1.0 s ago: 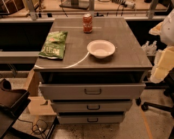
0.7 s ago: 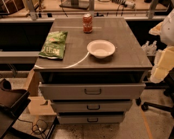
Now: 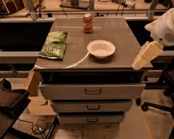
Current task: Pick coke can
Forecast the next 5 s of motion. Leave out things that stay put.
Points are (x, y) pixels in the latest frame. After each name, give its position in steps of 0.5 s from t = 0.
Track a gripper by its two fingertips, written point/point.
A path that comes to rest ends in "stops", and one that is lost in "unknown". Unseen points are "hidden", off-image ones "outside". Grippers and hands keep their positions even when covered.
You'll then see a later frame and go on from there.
robot gripper: (135, 67)/(145, 27) (124, 50)/(142, 15) (113, 33)/(138, 4) (110, 29)/(136, 1) (105, 30)/(127, 3) (95, 31)/(117, 9) (89, 32)/(109, 13) (86, 30)/(105, 14) (83, 29)/(101, 15) (80, 28)/(97, 15) (78, 27)/(94, 15)

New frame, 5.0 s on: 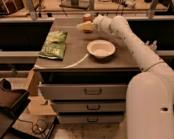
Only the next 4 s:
red coke can: (88, 23) (87, 23) (86, 24) (85, 24) (84, 24) (83, 24) (84, 19) (84, 13) (85, 5)
robot gripper: (78, 27)/(94, 15) (78, 26)/(90, 16) (78, 24)/(87, 16) (78, 23)/(83, 17) (78, 23)/(82, 18) (78, 23)/(81, 18) (78, 18)/(82, 14) (78, 11)/(82, 7) (78, 4)/(83, 0)

